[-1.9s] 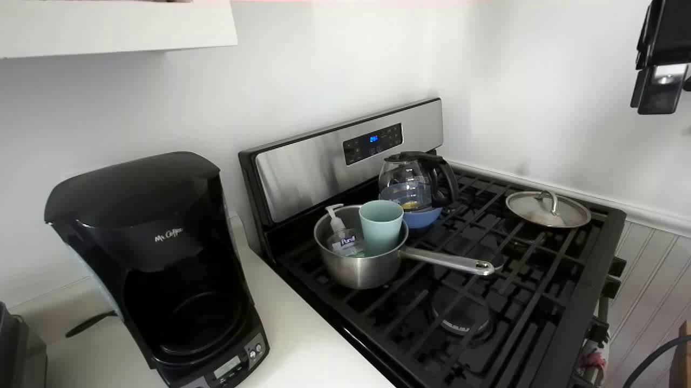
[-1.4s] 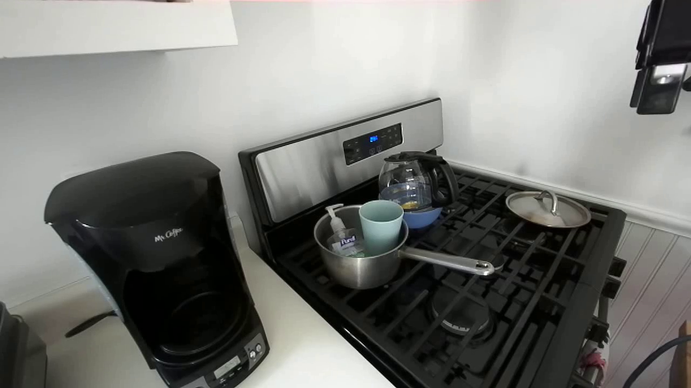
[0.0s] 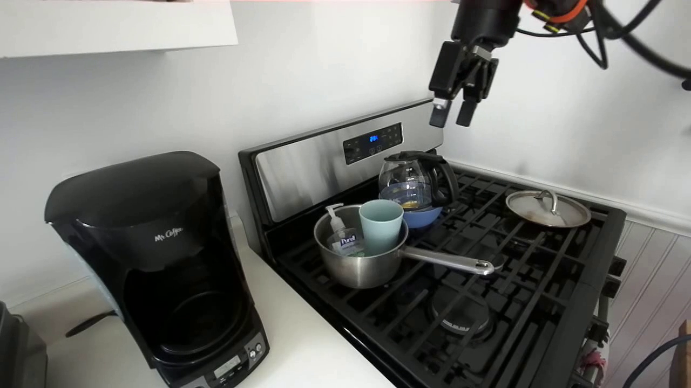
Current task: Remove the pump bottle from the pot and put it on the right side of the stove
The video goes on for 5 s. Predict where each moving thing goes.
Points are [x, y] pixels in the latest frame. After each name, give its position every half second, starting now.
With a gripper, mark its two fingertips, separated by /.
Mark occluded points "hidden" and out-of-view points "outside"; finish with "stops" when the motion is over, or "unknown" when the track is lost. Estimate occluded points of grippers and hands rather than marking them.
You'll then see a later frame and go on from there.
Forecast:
clear sanitizer pump bottle: [345, 242] [345, 242] [345, 242] [345, 242] [345, 242] [345, 242] [345, 242] [345, 242] [341, 241] [332, 232] [327, 204]
gripper: [462, 126]/[438, 128] [397, 149]/[370, 150] [383, 166]/[355, 168] [380, 168]/[352, 171] [356, 195]/[324, 202] [345, 208]/[316, 214] [337, 212]/[317, 217] [341, 209]/[327, 214] [329, 215]/[325, 217] [317, 200]/[312, 202] [314, 163]/[309, 164]

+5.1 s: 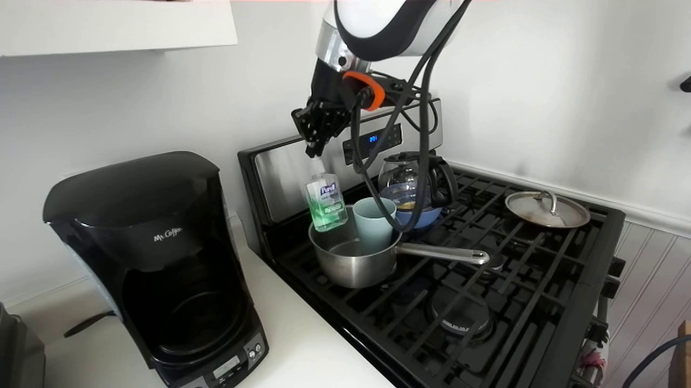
clear sanitizer pump bottle: [325, 196] [330, 157] [364, 113] [415, 97] [445, 103] [463, 112] [473, 116] [476, 135] [472, 144] [467, 154] [467, 157]
gripper: [315, 155]/[310, 156] [326, 111]/[320, 111] [368, 70]/[363, 70] [423, 56]/[418, 56] [468, 65]/[462, 64] [477, 75]/[472, 74] [485, 82]/[480, 81] [486, 104]/[481, 104] [477, 122]/[472, 121] [474, 126]/[469, 125] [479, 133]/[475, 132]

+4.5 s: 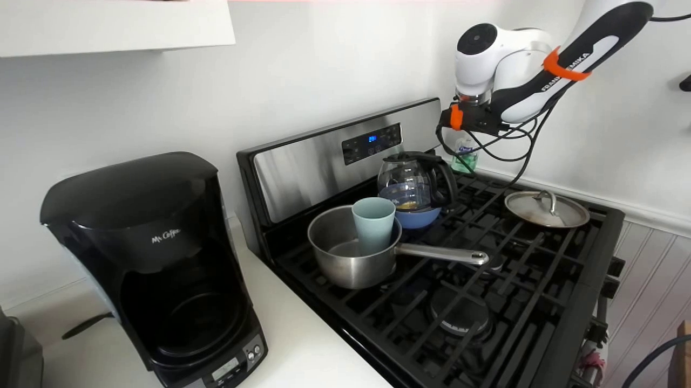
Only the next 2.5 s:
gripper: [474, 126]/[470, 126] [479, 133]/[475, 132] [474, 135]/[470, 135] [472, 138]/[467, 138] [479, 140]/[462, 138] [488, 138]/[458, 136]

